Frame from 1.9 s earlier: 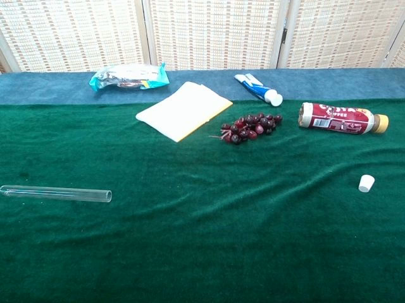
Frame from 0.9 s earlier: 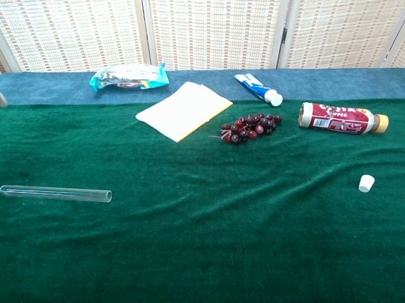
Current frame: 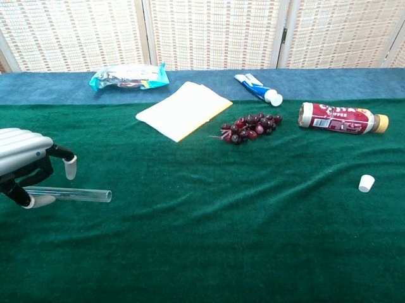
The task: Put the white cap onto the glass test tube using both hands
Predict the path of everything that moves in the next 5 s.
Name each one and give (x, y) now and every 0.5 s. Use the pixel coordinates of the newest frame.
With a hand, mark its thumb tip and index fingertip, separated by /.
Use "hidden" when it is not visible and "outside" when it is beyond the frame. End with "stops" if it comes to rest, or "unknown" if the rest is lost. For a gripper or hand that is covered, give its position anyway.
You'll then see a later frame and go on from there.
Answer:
glass test tube: (55, 193) (55, 193) (55, 193) (55, 190) (55, 177) (56, 167) (55, 172) (52, 176) (51, 181) stops
white cap: (366, 183) (366, 183) (366, 183) (366, 183) (366, 183) (366, 183) (366, 183) (366, 186) (368, 193) stops
left robot hand: (54, 198)/(71, 178) (50, 204)/(63, 186) (49, 200)/(59, 186) (50, 195)/(58, 184) (52, 183)/(61, 172) (54, 173)/(63, 161) (51, 178)/(61, 166) (49, 182)/(59, 170) (47, 187)/(57, 175) stops
right robot hand: outside outside outside outside outside outside (404, 195)/(382, 169) (404, 201)/(366, 179) (404, 207)/(370, 186) (404, 191)/(373, 163) (404, 187)/(394, 153)

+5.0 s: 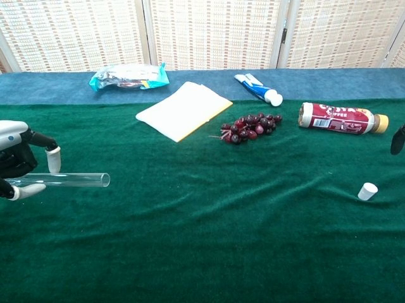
glass test tube: (49, 180) (45, 182) (44, 182) (43, 184) (42, 185) (41, 186) (39, 187) (38, 187) (55, 167) (92, 137) (129, 131)
white cap: (368, 191) (368, 191) (368, 191) (368, 191) (368, 191) (368, 191) (367, 192) (366, 191) (344, 159) (275, 98) (217, 73)
left robot hand: (46, 186)/(54, 173) (42, 188)/(51, 175) (39, 189)/(49, 175) (39, 190)/(49, 177) (39, 191)/(48, 179) (37, 193)/(47, 180) (36, 194)/(46, 182) (35, 194)/(45, 181) (48, 173)/(57, 161) (82, 149)/(90, 137) (117, 146)/(124, 134)
right robot hand: (404, 187)/(394, 153) (396, 193)/(388, 163) (396, 196)/(390, 163) (392, 200)/(377, 172) (385, 200)/(365, 178) (377, 197)/(361, 182) (375, 196)/(363, 185) (372, 194)/(362, 185) (352, 162)/(340, 153) (285, 100)/(273, 88) (227, 75)/(215, 63)

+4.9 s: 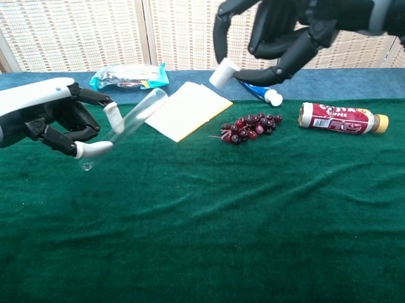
glass test tube: (124, 129) (149, 135) (148, 136) (149, 136) (149, 137) (147, 141) (143, 145) (139, 147) (127, 148) (124, 162) (122, 174)
white cap: (224, 73) (188, 74) (192, 75) (195, 78) (192, 85) (186, 94) (184, 101) (184, 113) (178, 145) (172, 167) (170, 181)
left robot hand: (113, 145)/(120, 133) (137, 151)/(144, 138) (136, 151)/(143, 140) (136, 151)/(143, 140) (137, 151)/(144, 140) (138, 152)/(144, 141) (137, 152)/(142, 142) (132, 152)/(138, 142) (118, 151)/(123, 142) (119, 165)/(123, 156) (113, 171)/(126, 144)
right robot hand: (234, 74)/(222, 62) (197, 75)/(186, 63) (202, 76)/(190, 65) (204, 79)/(193, 68) (201, 87)/(189, 75) (194, 95)/(182, 85) (192, 103)/(181, 92) (195, 103)/(177, 86) (220, 73)/(177, 31) (288, 62)/(246, 20) (337, 68)/(297, 23)

